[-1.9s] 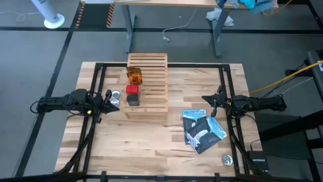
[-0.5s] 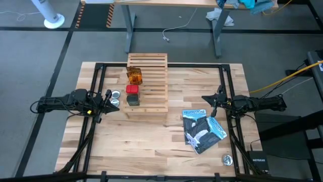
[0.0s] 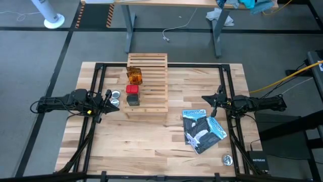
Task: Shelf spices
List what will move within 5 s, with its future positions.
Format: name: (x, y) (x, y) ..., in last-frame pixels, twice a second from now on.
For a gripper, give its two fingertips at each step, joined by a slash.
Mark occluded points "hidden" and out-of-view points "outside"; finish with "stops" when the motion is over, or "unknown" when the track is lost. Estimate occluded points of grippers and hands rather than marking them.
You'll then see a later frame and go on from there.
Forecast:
robot's left gripper: (120, 110)/(120, 110) (120, 110)/(120, 110) (120, 110)/(120, 110) (120, 109)/(120, 109) (122, 101)/(122, 101) (122, 99)/(121, 103) stops

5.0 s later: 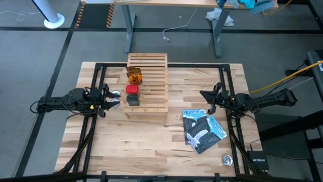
orange printed snack bag: (134, 73) (134, 73) (134, 73) (134, 73) (134, 73) (134, 73) (135, 66) (135, 62) (135, 60) stops
robot's left gripper: (121, 97)/(120, 102) (121, 97)/(120, 102) (121, 97)/(121, 102) (121, 97)/(121, 102) (122, 98)/(121, 103) (122, 103)/(121, 108) (120, 105)/(120, 110) stops
robot's right gripper: (199, 92)/(199, 92) (193, 97)/(193, 97) (187, 98)/(188, 94) (165, 91)/(167, 84) (152, 81)/(153, 75) (143, 80)/(144, 74) (139, 78)/(140, 72) (141, 79)/(143, 73) (146, 72)/(149, 67) (145, 69)/(148, 67) (143, 71)/(146, 69)

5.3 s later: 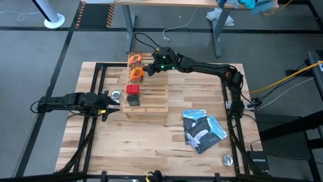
robot's right gripper: (143, 69)/(146, 68) (143, 70)/(146, 69) (138, 71)/(142, 70) (139, 72)/(143, 70) (141, 69)/(145, 68) (140, 70)/(144, 68) (138, 71)/(142, 70) (139, 71)/(143, 70) (139, 71)/(142, 70) stops

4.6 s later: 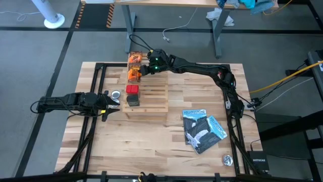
robot's left gripper: (120, 105)/(120, 110) (120, 105)/(120, 110) (120, 105)/(120, 110) (120, 105)/(120, 110) (120, 105)/(120, 109) (122, 94)/(123, 99) (116, 82)/(119, 85) (117, 80)/(119, 82) (123, 76)/(124, 78) (127, 73)/(129, 75) (129, 72)/(130, 73)

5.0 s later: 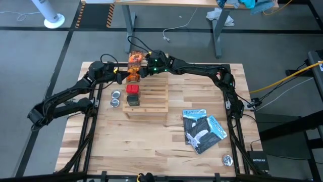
orange spice pouch: (134, 73) (134, 73) (134, 72) (134, 71) (134, 70) (130, 67) (126, 65) (126, 66) (127, 66) (127, 68) (128, 71)
robot's left gripper: (129, 72)/(130, 73) (130, 73)/(130, 73) (130, 72)/(130, 72) (130, 72)/(130, 72) (130, 68)/(130, 68) (124, 63)/(124, 63) (123, 63)/(123, 63) (122, 63)/(122, 63) (122, 64)/(122, 64) (123, 66)/(123, 66) (125, 67)/(125, 67)
robot's right gripper: (136, 72)/(140, 71) (136, 72)/(140, 71) (136, 71)/(138, 70) (135, 68)/(135, 68) (132, 65)/(132, 65) (132, 59)/(132, 59) (135, 62)/(135, 62) (138, 63)/(139, 63) (138, 64)/(141, 61) (136, 67)/(140, 62) (135, 68)/(137, 63)

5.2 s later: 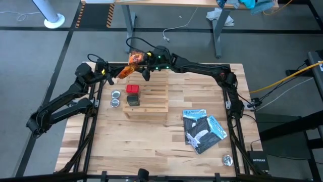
orange spice pouch: (128, 71) (128, 71) (128, 70) (138, 67) (148, 64) (172, 62) (187, 72) (196, 79) (194, 90) (189, 90) (189, 88)
robot's left gripper: (125, 67)/(125, 67) (125, 68)/(125, 68) (124, 65)/(124, 65) (120, 61)/(120, 61) (121, 64)/(121, 64) (122, 71)/(122, 71) (122, 72)/(122, 72) (122, 74)/(122, 74) (122, 74)/(122, 74) (122, 76)/(122, 76) (121, 77)/(121, 77)
robot's right gripper: (135, 70)/(137, 64) (135, 69)/(135, 69) (134, 70)/(134, 70) (139, 67)/(139, 67) (155, 63)/(155, 63) (181, 62)/(181, 62) (196, 71)/(196, 71) (204, 80)/(204, 80) (201, 93)/(201, 93) (196, 91)/(196, 91) (195, 90)/(195, 90)

